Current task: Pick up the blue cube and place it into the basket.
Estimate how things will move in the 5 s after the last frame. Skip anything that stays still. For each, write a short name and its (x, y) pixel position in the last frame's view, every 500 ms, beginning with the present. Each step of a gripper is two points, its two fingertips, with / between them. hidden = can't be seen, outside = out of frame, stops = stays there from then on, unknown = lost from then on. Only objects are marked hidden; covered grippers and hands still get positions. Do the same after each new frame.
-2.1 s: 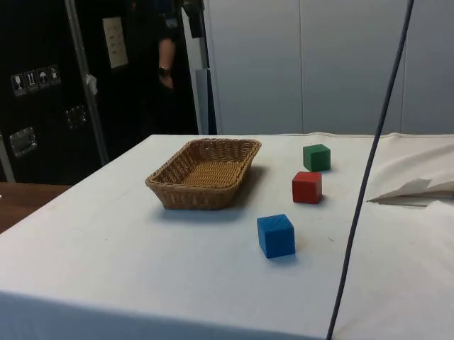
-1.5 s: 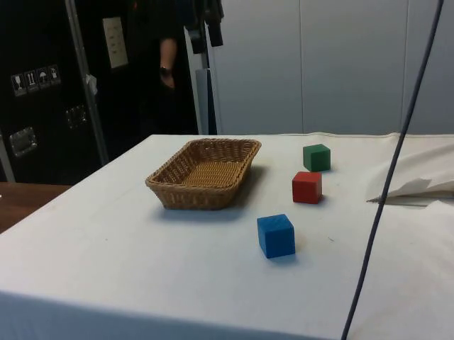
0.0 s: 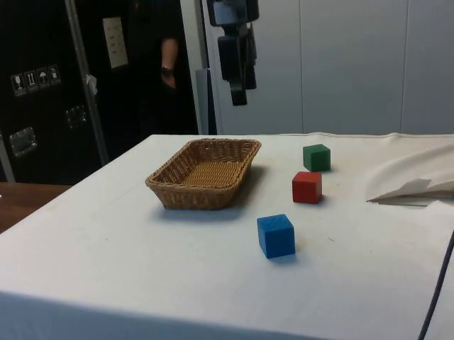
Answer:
black robot gripper: (240, 103)/(250, 88) (249, 123)/(256, 105) (259, 142)/(262, 121) (269, 163)/(267, 140) (275, 186)/(269, 162) (279, 210)/(269, 186) (282, 228)/(269, 203) (284, 235)/(270, 210) (284, 241)/(271, 217) (283, 246)/(272, 223) (278, 242)/(270, 223)

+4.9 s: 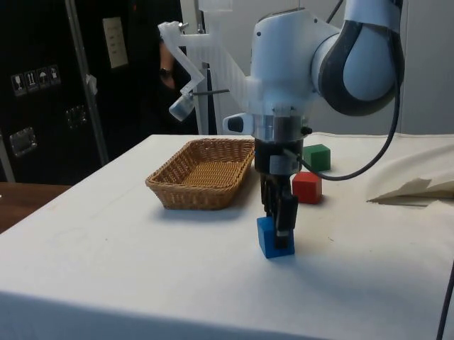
blue cube: (275, 236) (260, 214) (245, 194) (226, 172) (211, 148) (196, 125) (189, 117) (192, 115) (199, 120) (205, 130) (207, 143)
black robot gripper: (281, 246)/(272, 227) (265, 225)/(259, 208) (249, 204)/(245, 189) (227, 181)/(226, 167) (211, 157)/(211, 144) (196, 133)/(197, 122) (189, 125)/(192, 114) (192, 122)/(195, 112) (198, 126)/(202, 116) (203, 136)/(207, 127) (205, 149)/(209, 139)

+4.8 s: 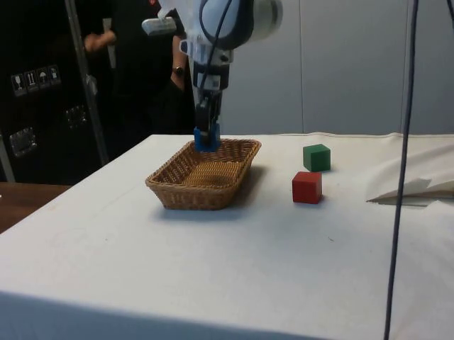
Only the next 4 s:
blue cube: (207, 138) (207, 151) (207, 163) stops
black robot gripper: (205, 144)/(209, 135) (205, 156)/(210, 147) (206, 168)/(210, 158) (204, 168)/(212, 156) (201, 161)/(213, 149) (195, 144)/(207, 132) (187, 124)/(201, 113) (181, 111)/(195, 103) (180, 102)/(196, 94)

